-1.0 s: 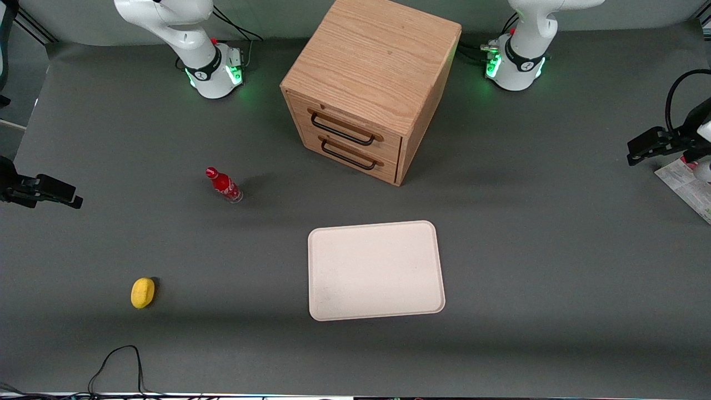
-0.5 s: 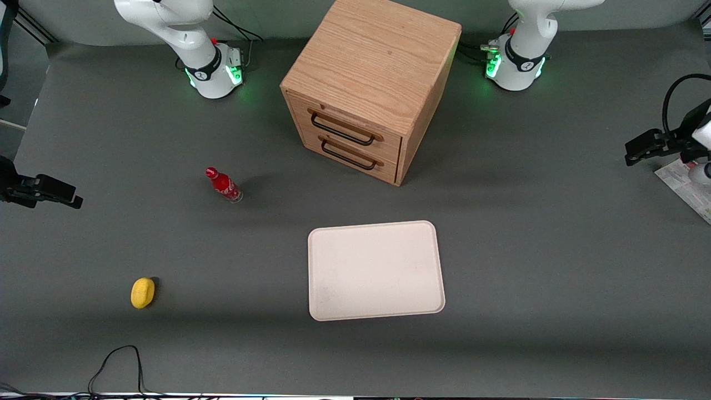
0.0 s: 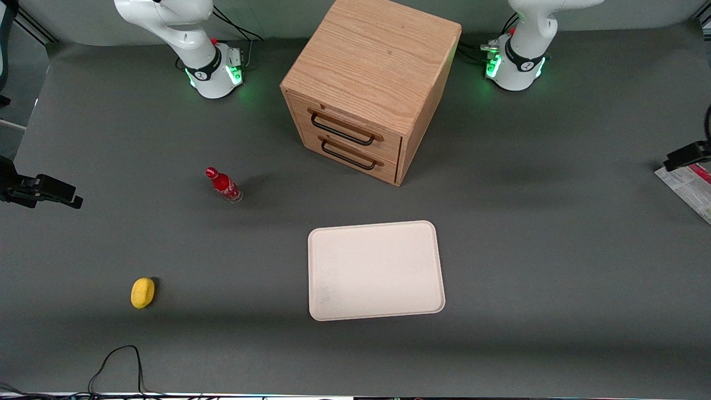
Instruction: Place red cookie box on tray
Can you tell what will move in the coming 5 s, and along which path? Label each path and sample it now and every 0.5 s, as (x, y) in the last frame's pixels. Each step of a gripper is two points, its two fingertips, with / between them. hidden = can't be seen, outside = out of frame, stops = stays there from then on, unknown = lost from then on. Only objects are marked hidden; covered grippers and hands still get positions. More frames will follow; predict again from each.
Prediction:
red cookie box: (695, 189) (695, 189) (695, 189) (695, 189) (695, 189) (695, 189) (695, 189) (685, 192) (631, 205) (578, 218) (526, 231)
gripper: (667, 166)/outside outside outside outside outside outside (709, 198)/outside outside (700, 203)/(701, 203) (633, 223)/(634, 223) (511, 232)/(512, 232)

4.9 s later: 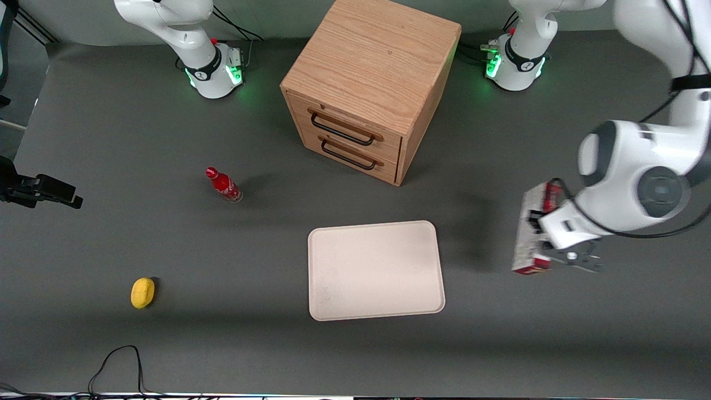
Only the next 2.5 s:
red cookie box: (537, 228) (491, 242) (446, 255) (428, 261) stops
gripper: (536, 231)/(537, 231) (456, 247)/(457, 248) (429, 262)/(430, 263) (429, 263)/(430, 263) (421, 263)/(438, 263) (444, 263)/(480, 262)

